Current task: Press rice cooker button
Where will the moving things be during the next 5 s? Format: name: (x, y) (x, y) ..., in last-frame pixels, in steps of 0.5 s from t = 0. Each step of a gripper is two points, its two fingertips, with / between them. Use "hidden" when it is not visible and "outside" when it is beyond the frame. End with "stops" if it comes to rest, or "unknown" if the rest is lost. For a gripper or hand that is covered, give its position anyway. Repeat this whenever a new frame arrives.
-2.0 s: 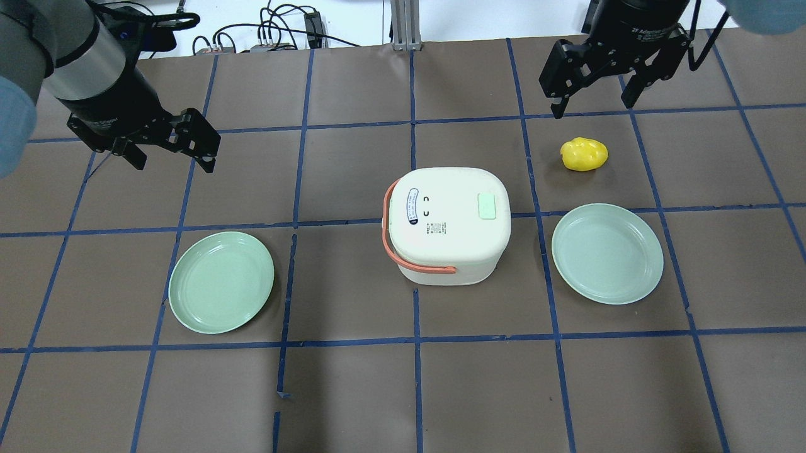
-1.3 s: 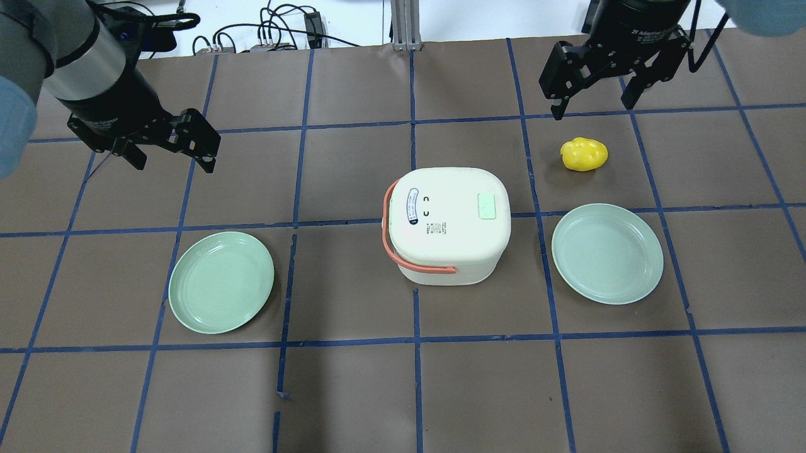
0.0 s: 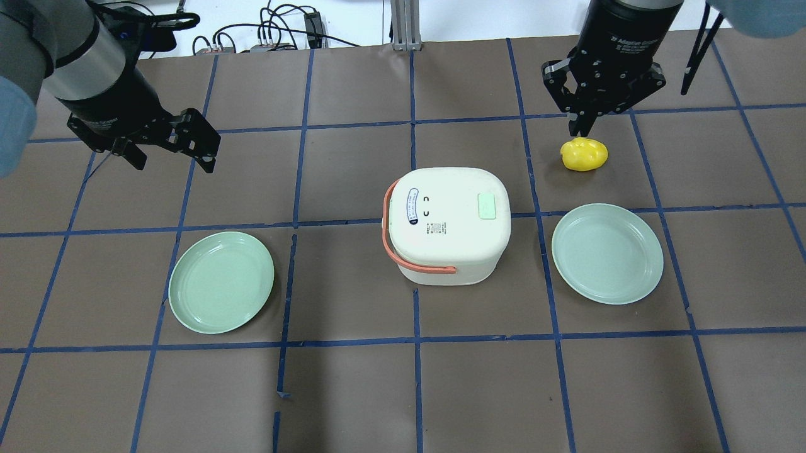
robot's right gripper: (566, 133)/(576, 133) (513, 157)/(514, 157) (501, 187)/(502, 187) (491, 193)/(491, 193) (490, 196)/(490, 196) (489, 198)/(489, 198) (487, 198)/(488, 198) (487, 197)/(488, 197) (488, 201)/(488, 201) stops

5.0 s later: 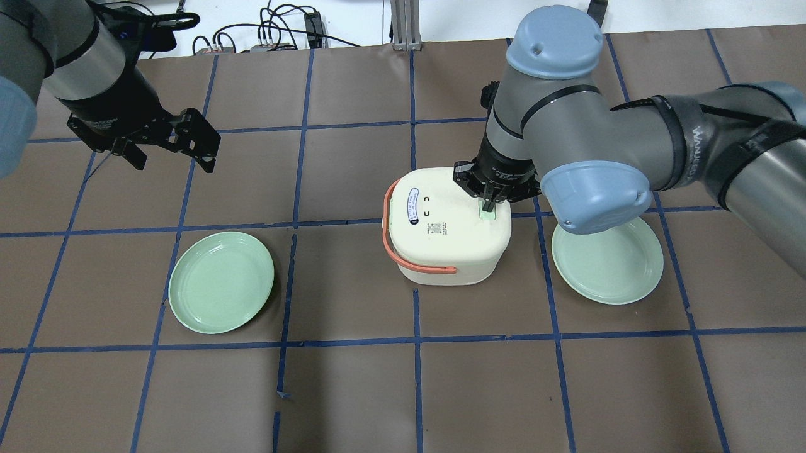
white rice cooker lid: (450, 215) (450, 215) (451, 214) (447, 206) (444, 199) (431, 191) (395, 182) stops
robot's right gripper: (488, 204)/(488, 205) (488, 205)/(488, 205) (487, 202)/(488, 202) (486, 192)/(491, 192) (500, 165)/(516, 167) (550, 126)/(578, 128) (606, 111)/(649, 114) (596, 106)/(674, 111) (568, 121)/(641, 125) stops

